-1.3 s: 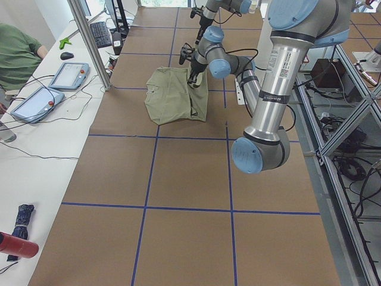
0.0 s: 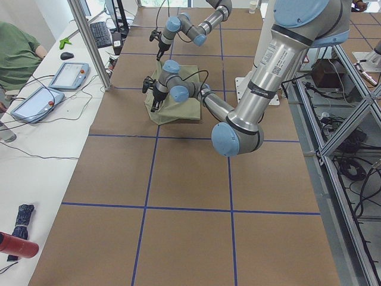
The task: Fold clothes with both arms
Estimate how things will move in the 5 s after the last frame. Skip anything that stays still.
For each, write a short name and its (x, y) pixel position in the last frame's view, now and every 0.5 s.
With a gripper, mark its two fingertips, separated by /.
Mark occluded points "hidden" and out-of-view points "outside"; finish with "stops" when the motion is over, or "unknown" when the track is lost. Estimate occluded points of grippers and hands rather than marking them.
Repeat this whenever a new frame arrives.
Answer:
olive green shirt: (173, 94) (173, 94) (173, 94) (173, 94) (173, 94) (173, 94) (173, 94) (172, 95) (169, 97) (161, 103) (154, 108)
robot's left gripper: (153, 111)/(153, 111) (152, 113)/(152, 113) (153, 109)/(156, 103) (168, 111)/(172, 100) (189, 119)/(189, 108) (195, 121)/(194, 112) (196, 120)/(196, 115) (197, 117)/(197, 117) (179, 124)/(180, 124) (138, 128)/(138, 127) (114, 127)/(115, 126)
robot's right gripper: (158, 61)/(158, 61) (157, 60)/(157, 60) (157, 61)/(159, 57) (160, 58)/(162, 50) stops

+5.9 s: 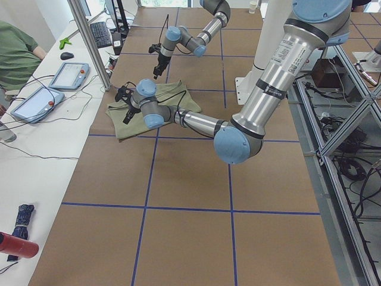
olive green shirt: (152, 110) (152, 110) (152, 110) (155, 107) (162, 103) (169, 98) (172, 96) (173, 94) stops
robot's left gripper: (126, 122)/(133, 110) (129, 121)/(136, 108) (131, 122)/(138, 109) (131, 122)/(138, 109) (131, 122)/(138, 109) (133, 121)/(139, 109) (134, 119)/(141, 107) (151, 112)/(156, 99) (183, 112)/(186, 98) (190, 113)/(193, 99) (190, 113)/(193, 99)
robot's right gripper: (155, 79)/(159, 75) (162, 86)/(166, 82) (165, 87)/(168, 83) (166, 87)/(168, 84) (168, 84)/(168, 84) (183, 74)/(183, 74) (203, 72)/(203, 72) (206, 72)/(207, 68) (209, 72)/(212, 66) (211, 76)/(210, 68) (211, 79)/(208, 72)

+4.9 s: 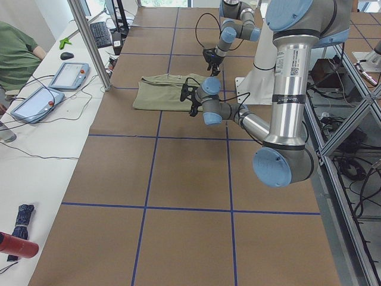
robot's left gripper: (190, 113)/(193, 99) (190, 113)/(193, 98) (190, 113)/(193, 98) (191, 112)/(194, 98) (191, 111)/(194, 97) (191, 111)/(194, 97) (192, 111)/(195, 96) (202, 110)/(202, 95) (215, 111)/(211, 98) (218, 109)/(213, 97) (218, 108)/(213, 97)
robot's right gripper: (211, 78)/(208, 71) (213, 81)/(210, 75) (213, 81)/(211, 76) (211, 79)/(211, 79) (210, 74)/(210, 74) (217, 74)/(217, 73) (217, 79)/(217, 72) (211, 75)/(214, 72) (203, 71)/(209, 69) stops

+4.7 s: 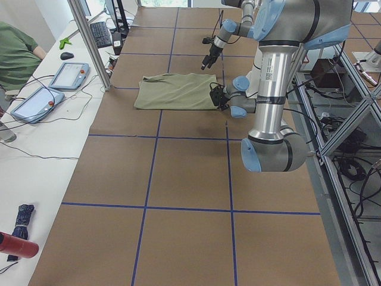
robot's left gripper: (218, 108)/(213, 96) (218, 109)/(213, 98) (217, 108)/(213, 99) (215, 106)/(213, 102) (215, 102)/(214, 102) stops
robot's right gripper: (202, 70)/(208, 69) (202, 70)/(208, 69) (202, 70)/(208, 68) (202, 70)/(208, 69) (206, 73)/(211, 72) (213, 78)/(218, 75) (211, 80)/(216, 77) (210, 80)/(215, 77) (209, 80)/(214, 78) (209, 81)/(214, 79) (210, 81)/(211, 81)

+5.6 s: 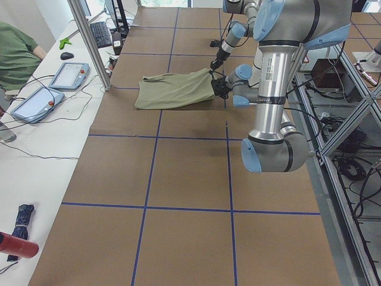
olive green shirt: (175, 91) (184, 89) (192, 87) (190, 89) (188, 90) (186, 91) (183, 92) stops
robot's left gripper: (216, 94)/(216, 94) (225, 72)/(225, 71) (218, 72)/(218, 71) (206, 77)/(206, 76) (194, 82)/(194, 81) (181, 89)/(181, 89) (169, 95)/(169, 94) (166, 96)/(166, 95) (164, 97)/(166, 88) stops
robot's right gripper: (210, 74)/(210, 74) (220, 55)/(220, 55) (207, 58)/(207, 57) (192, 63)/(193, 62) (189, 63)/(190, 63) (180, 71)/(180, 71) (172, 75)/(172, 75) (170, 75)/(171, 74) (170, 78)/(175, 73) (180, 86)/(183, 78) (169, 82)/(173, 73)

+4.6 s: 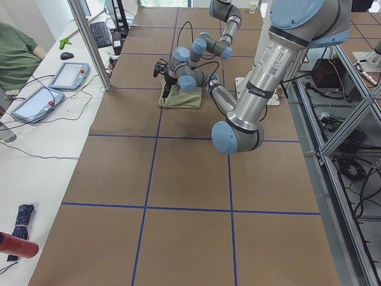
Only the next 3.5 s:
robot's left gripper: (164, 98)/(167, 86) (164, 97)/(168, 85) (165, 98)/(169, 87) (154, 116)/(162, 105) (141, 156)/(154, 144) (158, 193)/(168, 175) (167, 201)/(174, 180) (164, 197)/(171, 177)
robot's right gripper: (180, 87)/(182, 78) (165, 79)/(169, 70) (152, 64)/(156, 55) (159, 44)/(159, 36) (170, 18)/(168, 12) (188, 6)/(186, 1) (191, 4)/outside (192, 4)/outside

